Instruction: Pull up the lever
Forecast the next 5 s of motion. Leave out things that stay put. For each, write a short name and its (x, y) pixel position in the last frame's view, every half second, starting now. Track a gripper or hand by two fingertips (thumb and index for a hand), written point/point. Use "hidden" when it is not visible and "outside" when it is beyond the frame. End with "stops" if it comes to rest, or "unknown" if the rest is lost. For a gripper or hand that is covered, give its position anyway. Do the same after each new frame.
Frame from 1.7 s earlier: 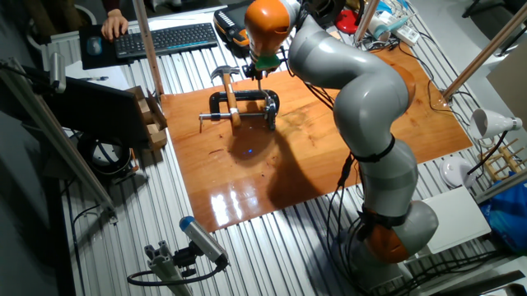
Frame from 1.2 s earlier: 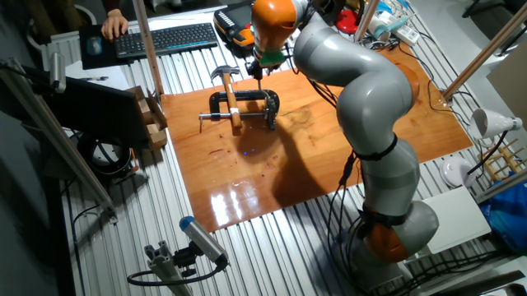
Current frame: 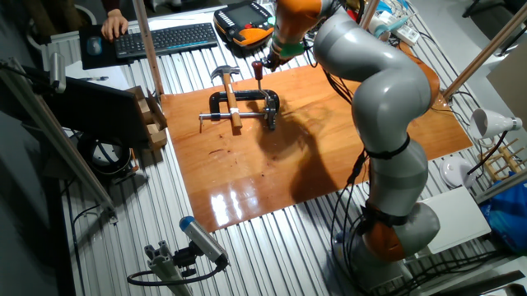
gripper: (272, 70)/(272, 70) (270, 66)/(270, 66) (270, 63)/(270, 63) (269, 62)/(269, 62) (266, 61)/(266, 61) (265, 62)/(265, 62) (264, 62)/(264, 62) (263, 63)/(263, 63) (263, 65)/(263, 65) (263, 67)/(263, 67) (265, 70)/(265, 70)

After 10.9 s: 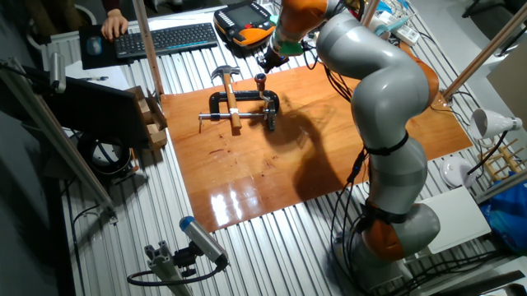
gripper: (266, 71)/(266, 71) (264, 72)/(264, 72) (255, 72)/(255, 72) (256, 75)/(256, 75) (258, 80)/(258, 80) (259, 83)/(259, 83) (261, 86)/(261, 86) stops

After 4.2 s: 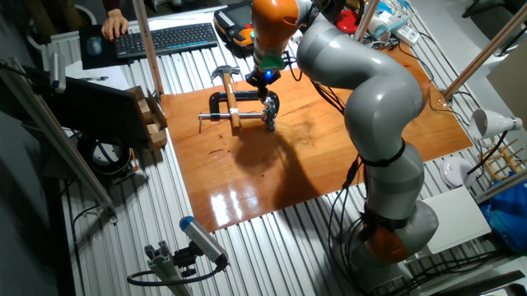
toggle clamp lever with red handle: (264, 97) (264, 97) (264, 97) (264, 97) (264, 97) (264, 98) (265, 99) (265, 106) (266, 110) stops
gripper: (260, 89)/(260, 89) (260, 89)/(260, 89) (262, 88)/(262, 88) (262, 88)/(262, 88) (262, 88)/(262, 88) (262, 88)/(262, 88) (263, 91)/(263, 91) (263, 98)/(263, 98) (263, 103)/(263, 103) stops

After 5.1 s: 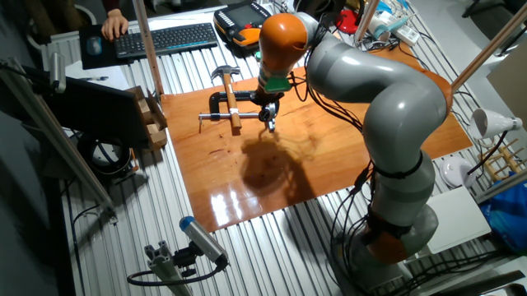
human hand: (124, 34)/(118, 37) (124, 34)/(118, 37) (124, 34)/(118, 37) (123, 34)/(117, 38) (122, 34)/(116, 38) (125, 32)/(120, 36) (143, 21)/(137, 27) (182, 20)/(178, 27) (201, 19)/(199, 30) stops
gripper: (263, 107)/(263, 107) (262, 109)/(262, 109) (264, 104)/(264, 104) (268, 99)/(268, 99) (270, 94)/(270, 94) (277, 96)/(277, 96) (286, 96)/(286, 96) stops

